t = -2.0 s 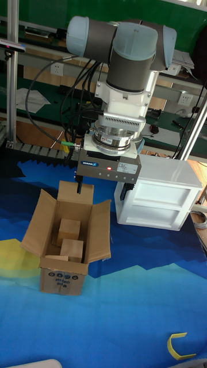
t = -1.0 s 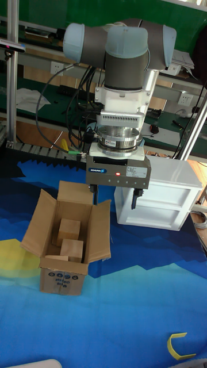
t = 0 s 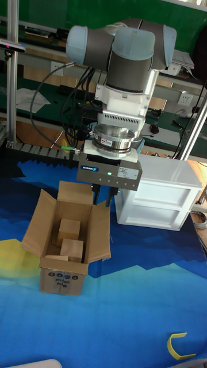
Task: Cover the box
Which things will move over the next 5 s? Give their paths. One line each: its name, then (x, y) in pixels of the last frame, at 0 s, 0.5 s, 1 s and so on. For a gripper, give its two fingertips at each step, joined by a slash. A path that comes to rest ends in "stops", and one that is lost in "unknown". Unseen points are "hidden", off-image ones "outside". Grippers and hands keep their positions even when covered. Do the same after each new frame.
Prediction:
two-finger robot gripper: (95, 205)/(108, 207) (90, 204)/(96, 205) (85, 204)/(90, 205) (86, 205)/(91, 206) (87, 204)/(93, 205) (94, 201)/(100, 202) (94, 201)/(100, 202) (90, 211)/(96, 212) (83, 227)/(89, 228) (81, 237)/(88, 238) (76, 237)/(83, 238)

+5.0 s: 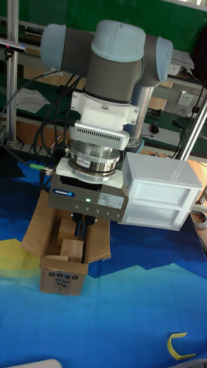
two-finger robot gripper: (76, 237)/(83, 238) (75, 244)/(82, 244) (75, 275)/(83, 276) (70, 289)/(78, 291) (64, 290)/(72, 291) (66, 288)/(74, 289) (69, 284)/(77, 285) (73, 276)/(81, 277) (70, 282)/(78, 283) (61, 286)/(68, 287) (52, 291)/(59, 291)

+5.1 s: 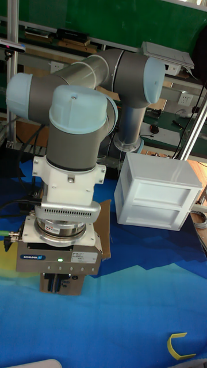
brown cardboard box: (67, 240) (67, 240) (68, 240) (67, 240) (67, 240) (67, 240) (67, 240) (69, 242) (68, 244) (68, 245) (68, 246)
two-finger robot gripper: (50, 292)/(57, 292) (56, 284)/(63, 284) (62, 276)/(68, 276) (64, 265)/(70, 265) (66, 254)/(72, 254) (66, 251)/(72, 251) (66, 250)/(72, 250) (67, 253)/(73, 253) (69, 256)/(74, 256) (70, 258)/(76, 258) (70, 253)/(75, 253)

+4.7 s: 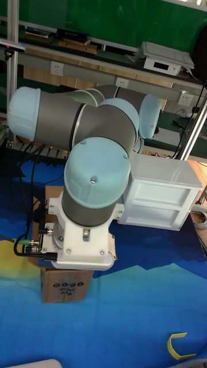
brown cardboard box: (68, 246) (68, 246) (67, 245) (67, 245) (67, 245) (67, 245) (67, 245) (67, 245) (67, 245) (67, 248) (68, 251)
two-finger robot gripper: (71, 259)/(76, 259) (69, 249)/(75, 250) (68, 240)/(73, 240) (66, 230)/(72, 231) (66, 228)/(72, 229) (67, 226)/(72, 227) (64, 218)/(70, 218) (58, 199)/(63, 199) (51, 180)/(56, 180) (52, 184)/(57, 184) (55, 194)/(60, 194)

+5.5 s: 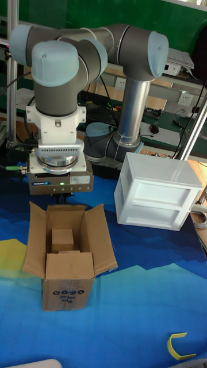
brown cardboard box: (69, 255) (69, 254) (69, 253) (69, 253) (69, 253) (69, 254) (69, 255) (68, 252) stops
two-finger robot gripper: (59, 204)/(64, 204) (62, 216)/(67, 216) (63, 222)/(69, 222) (60, 205)/(65, 205) (58, 197)/(63, 197) (59, 211)/(64, 211) (60, 225)/(65, 225) (60, 223)/(64, 223) (59, 220)/(64, 221) (61, 222)/(65, 223) (62, 224)/(67, 225)

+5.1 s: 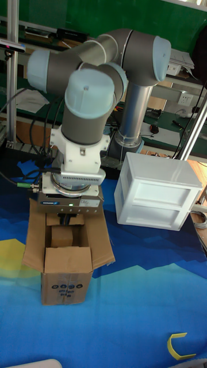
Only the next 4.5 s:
brown cardboard box: (67, 251) (67, 251) (67, 251) (67, 251) (67, 251) (66, 251) (66, 252) (65, 253) (65, 256) (65, 260)
two-finger robot gripper: (62, 225)/(67, 225) (63, 243)/(69, 243) (65, 252)/(71, 252) (67, 258)/(73, 259) (69, 265)/(75, 265) (66, 267)/(72, 268) (63, 270)/(68, 270) (60, 269)/(66, 269) (60, 258)/(66, 258) (60, 246)/(66, 247)

